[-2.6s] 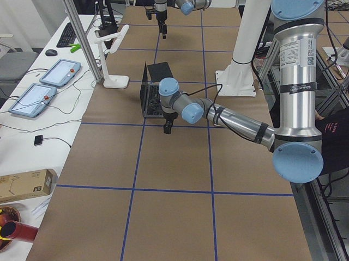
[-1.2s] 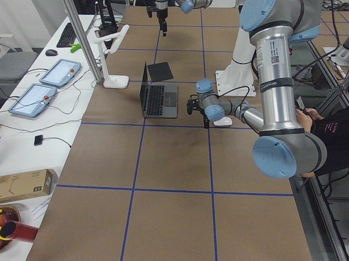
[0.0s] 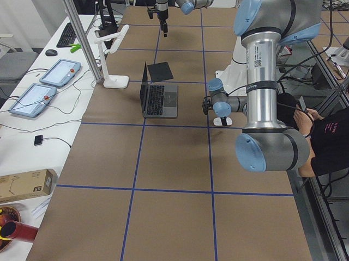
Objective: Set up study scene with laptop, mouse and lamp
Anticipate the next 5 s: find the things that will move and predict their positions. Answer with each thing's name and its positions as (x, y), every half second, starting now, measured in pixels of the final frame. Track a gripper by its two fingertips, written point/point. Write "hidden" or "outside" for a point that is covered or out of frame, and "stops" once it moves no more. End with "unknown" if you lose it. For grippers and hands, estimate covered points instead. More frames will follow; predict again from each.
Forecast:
white computer mouse: (222, 122) (222, 122) (222, 122) (222, 121) (221, 119) (219, 117) (214, 112) (209, 106) (201, 95) (193, 83) (185, 73)
robot's left gripper: (225, 125)/(224, 114) (226, 126)/(225, 116) (226, 127)/(225, 117) (226, 126)/(225, 118) (225, 125)/(225, 118) (222, 121)/(221, 113) (218, 118)/(218, 111) (212, 110)/(211, 102) (202, 97)/(203, 89) (193, 84)/(195, 77) (187, 77)/(188, 70)

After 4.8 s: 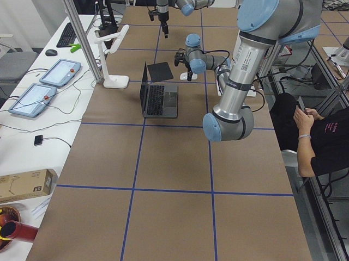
white computer mouse: (188, 77) (182, 68) (174, 65) (166, 64) (160, 67) (159, 70) (161, 73) (163, 75) stops
robot's left gripper: (190, 81)/(191, 74) (184, 73)/(185, 66) (176, 68)/(177, 62) (166, 67)/(168, 61) (160, 70)/(161, 64) (159, 73)/(160, 67) (158, 73)/(159, 66) (158, 72)/(159, 64) (165, 72)/(166, 63) (169, 75)/(173, 65) (158, 96)/(165, 85)
robot's right gripper: (166, 38)/(164, 32) (166, 38)/(164, 32) (166, 38)/(164, 32) (166, 38)/(164, 32) (166, 38)/(164, 32) (166, 38)/(164, 32) (166, 38)/(164, 32) (166, 37)/(164, 31) (164, 34)/(162, 28) (160, 22)/(160, 17) (161, 8)/(161, 3)

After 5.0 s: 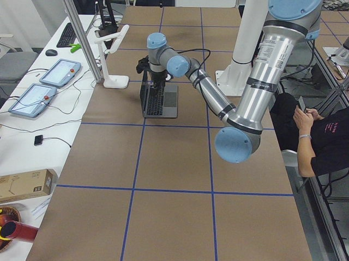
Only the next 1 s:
robot's left gripper: (156, 98)/(163, 87) (133, 143)/(142, 129) (136, 179)/(145, 162)

